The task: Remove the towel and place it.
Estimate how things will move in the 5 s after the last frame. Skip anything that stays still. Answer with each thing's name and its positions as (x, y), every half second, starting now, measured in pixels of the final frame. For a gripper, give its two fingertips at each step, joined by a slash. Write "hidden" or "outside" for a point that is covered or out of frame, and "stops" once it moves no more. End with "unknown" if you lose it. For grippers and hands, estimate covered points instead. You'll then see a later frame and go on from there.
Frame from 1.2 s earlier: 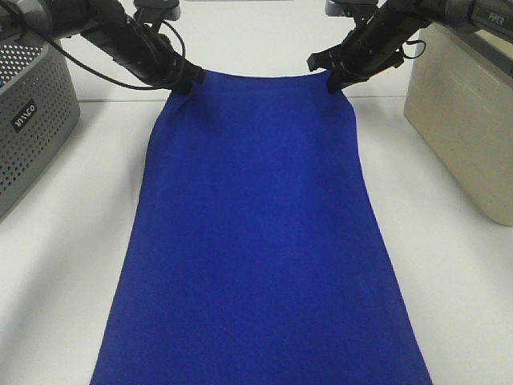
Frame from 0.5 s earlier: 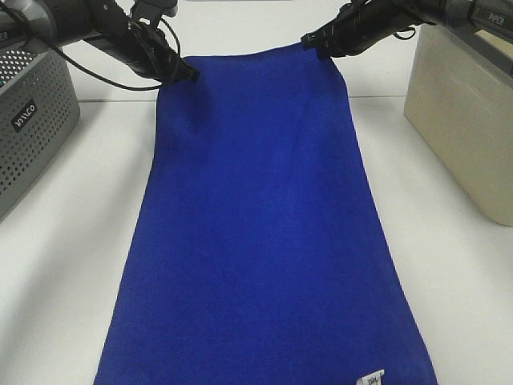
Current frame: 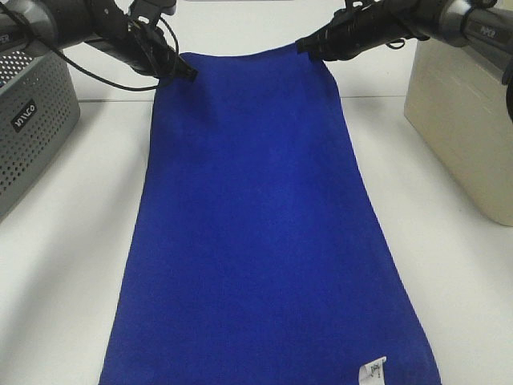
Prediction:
blue towel: (258, 240) (259, 245) (260, 250) stops
left gripper: (193, 79)/(197, 74) (195, 92)/(199, 87) (197, 105)/(200, 99) (198, 106)/(201, 100) (197, 103)/(201, 97) (192, 96)/(198, 88) (184, 85)/(192, 73) (141, 80)/(170, 78) (57, 46)/(103, 50) outside outside
right gripper: (297, 44)/(300, 51) (299, 63)/(302, 70) (301, 83)/(304, 89) (301, 89)/(305, 97) (301, 92)/(306, 104) (304, 91)/(314, 100) (308, 83)/(328, 84) (325, 62)/(361, 62) outside outside outside

